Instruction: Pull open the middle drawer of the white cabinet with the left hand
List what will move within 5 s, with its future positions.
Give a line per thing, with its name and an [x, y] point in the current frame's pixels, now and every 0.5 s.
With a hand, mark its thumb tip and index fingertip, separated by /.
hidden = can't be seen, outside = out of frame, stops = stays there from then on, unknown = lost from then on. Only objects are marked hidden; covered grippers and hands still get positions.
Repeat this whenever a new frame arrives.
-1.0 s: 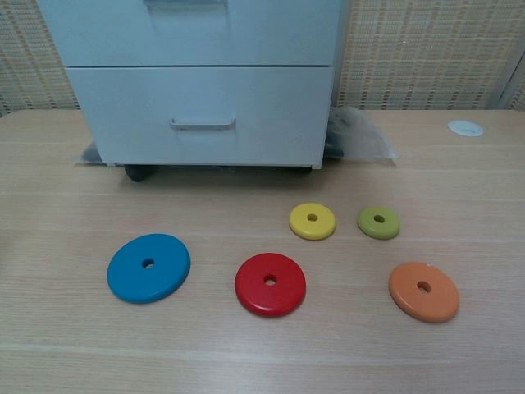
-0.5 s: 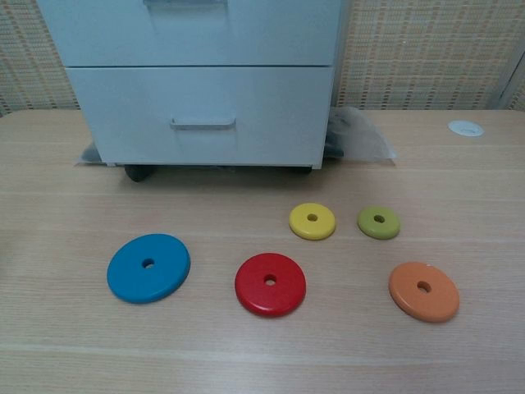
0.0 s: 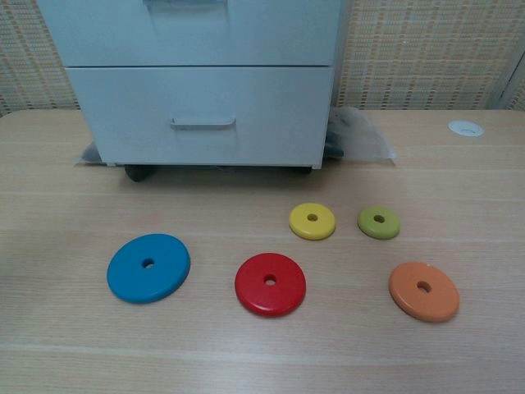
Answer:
white middle drawer: [194, 23] [194, 23] [194, 23] [194, 23] [194, 23] [189, 27] [184, 32] [180, 36] [174, 42] [169, 48] [163, 54]
left robot hand: outside [50, 0]/[78, 0] [111, 0]/[148, 0] [126, 0]/[162, 0] [133, 0]/[166, 0] [122, 2]/[161, 2] [104, 7]/[152, 7] [87, 14]/[140, 13] [68, 19]/[130, 20] [52, 25]/[120, 26] [27, 23]/[111, 29]

